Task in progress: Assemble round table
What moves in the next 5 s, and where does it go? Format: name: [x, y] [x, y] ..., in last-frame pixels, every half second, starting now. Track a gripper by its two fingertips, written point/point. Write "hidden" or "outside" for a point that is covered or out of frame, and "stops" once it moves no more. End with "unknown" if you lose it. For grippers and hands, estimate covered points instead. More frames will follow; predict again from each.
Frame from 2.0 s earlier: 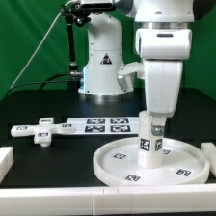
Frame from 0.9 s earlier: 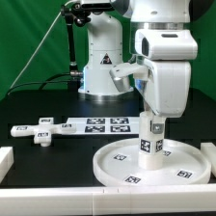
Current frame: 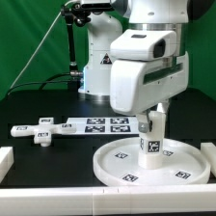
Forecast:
gripper: [148, 131]/[159, 124] [143, 129]/[162, 125] [139, 128]/[163, 126] [139, 126]/[163, 128] [141, 125]/[162, 129] [146, 124]/[157, 131] [147, 122]/[169, 131] [140, 125]/[175, 128] [136, 128]/[175, 123] [135, 131]/[171, 123] [138, 134]/[165, 122]

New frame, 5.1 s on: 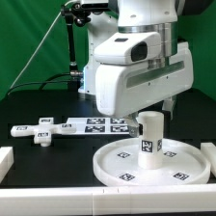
gripper: [139, 134]/[164, 122] [144, 132]/[158, 124] [143, 131]/[161, 125] [140, 130]/[163, 126] [130, 120]/[166, 113] [121, 112]/[154, 104] [92, 110]/[125, 102] [72, 109]/[105, 101] [42, 112]/[73, 102] [38, 113]/[68, 105] [32, 114]/[60, 105]

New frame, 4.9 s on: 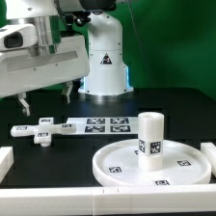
white cross-shaped table base: [44, 131] [44, 131] [44, 131] [44, 131] [44, 131] [44, 131] [45, 131] [45, 130] [57, 122] [100, 95] [132, 82]
gripper: [31, 114]/[60, 105] [28, 117]/[55, 109] [29, 122]/[54, 113] [31, 129]/[55, 119] [31, 131]/[55, 121] [32, 133]/[56, 123] [33, 135]/[57, 125] [37, 135]/[53, 127] [43, 129]/[59, 122] [97, 94]/[117, 88] [119, 85]/[142, 79]

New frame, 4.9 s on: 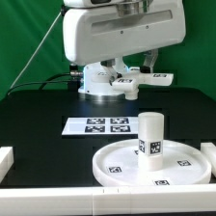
white cross-shaped table base: [132, 82] [136, 82] [150, 90] [151, 98] [151, 100] [152, 101] [151, 105] [150, 109] [149, 111] stops
gripper: [120, 84]/[142, 78] [127, 85]/[149, 78] [143, 93]/[164, 86] [140, 101]/[161, 93] [139, 103]/[160, 96] [140, 104]/[161, 97] [140, 109]/[161, 102] [138, 115]/[159, 107] [138, 115]/[159, 107] [137, 115]/[159, 108] [135, 115]/[162, 110]

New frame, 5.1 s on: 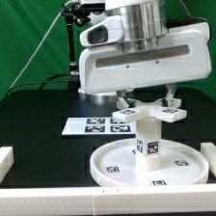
gripper: [135, 114]/[162, 111] [140, 113]/[163, 113] [143, 112]/[161, 115] [147, 112]/[156, 116] [153, 112]/[149, 117] [154, 106]/[147, 113] [155, 92]/[148, 95] [147, 93]/[164, 92] [142, 94]/[172, 90] [141, 95]/[181, 88] [139, 97]/[179, 89]

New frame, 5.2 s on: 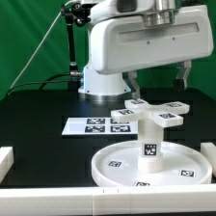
gripper: [142, 98]/[176, 91] [143, 100]/[168, 92] [148, 105]/[161, 97] [146, 111]/[158, 102] [146, 117]/[158, 107] [146, 118]/[157, 109] [143, 117]/[158, 110] [140, 116]/[163, 111] [138, 115]/[165, 112] [140, 113]/[165, 114] [142, 113]/[162, 115]

